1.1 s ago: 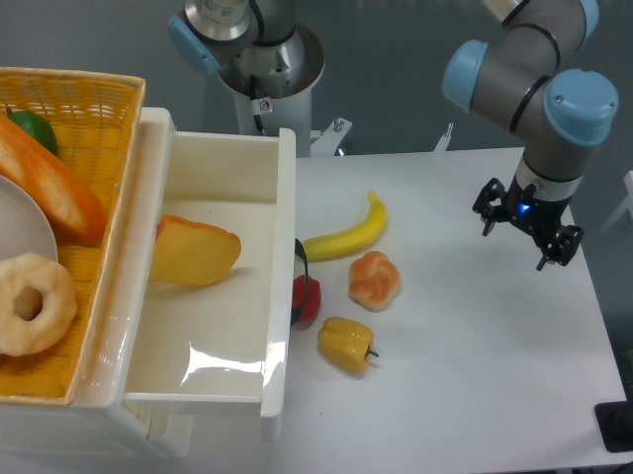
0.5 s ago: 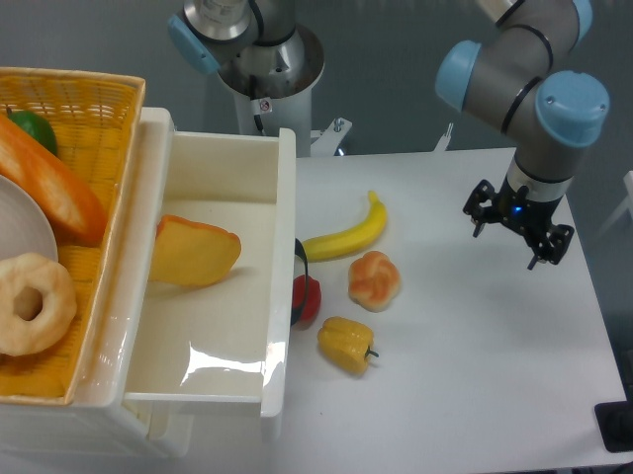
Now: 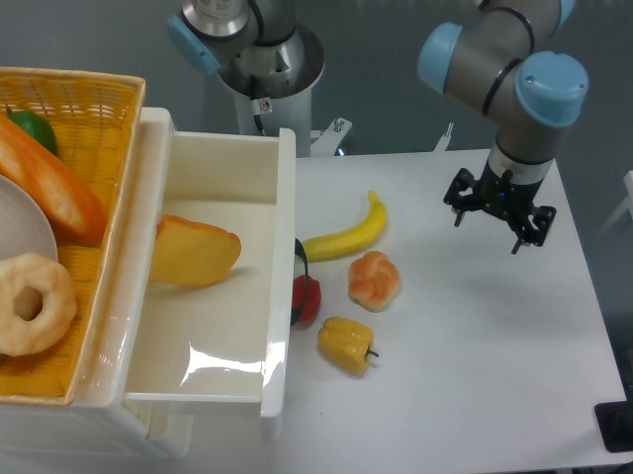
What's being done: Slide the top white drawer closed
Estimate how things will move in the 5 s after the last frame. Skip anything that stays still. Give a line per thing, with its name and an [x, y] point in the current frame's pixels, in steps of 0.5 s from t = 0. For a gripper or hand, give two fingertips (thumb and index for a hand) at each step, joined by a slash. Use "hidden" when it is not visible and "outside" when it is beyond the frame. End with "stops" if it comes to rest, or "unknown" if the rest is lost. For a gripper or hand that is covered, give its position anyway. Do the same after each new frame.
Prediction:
white drawer with black handle: [214, 272] [214, 272] [214, 272] [214, 272] [212, 272] [209, 272] [197, 272] [185, 273] [167, 273] [141, 273] [123, 273]
slice of toast bread: [194, 252] [194, 252] [194, 252] [194, 252] [194, 252] [193, 252] [187, 251] [182, 251] [172, 252] [147, 252] [131, 252]
gripper: [513, 246]/[462, 220] [462, 268]/[414, 256] [385, 309]/[371, 307] [342, 305]/[342, 305] [317, 298]/[317, 298] [308, 299]/[308, 299] [296, 295]/[296, 295] [285, 295]/[285, 295] [263, 297]/[263, 297] [237, 298]/[237, 298] [221, 298]/[221, 298]

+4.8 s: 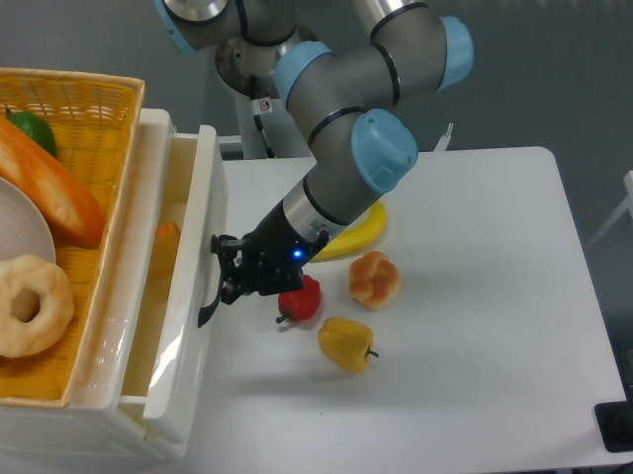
white drawer with black handle: [131, 273] [115, 273] [106, 273] [106, 273] [106, 273] [106, 273] [106, 273] [106, 273] [116, 274] [188, 276] [188, 276]
slice of toast bread: [137, 252] [124, 252] [117, 252] [117, 252] [117, 252] [117, 252] [117, 252] [117, 252] [125, 252] [182, 252] [182, 252]
human hand: outside outside outside outside outside outside outside [184, 346]/[185, 305] [198, 336]/[193, 298] [210, 261]/[217, 219] [166, 247]/[169, 209]
gripper: [226, 298]/[226, 298] [212, 297]/[212, 297] [201, 297]/[201, 297] [210, 303]/[205, 301] [315, 305]/[277, 291] [441, 276]/[390, 267] [509, 237]/[457, 237] [528, 233]/[472, 228] [556, 223]/[500, 214] [571, 226]/[514, 209] [582, 223]/[532, 197]

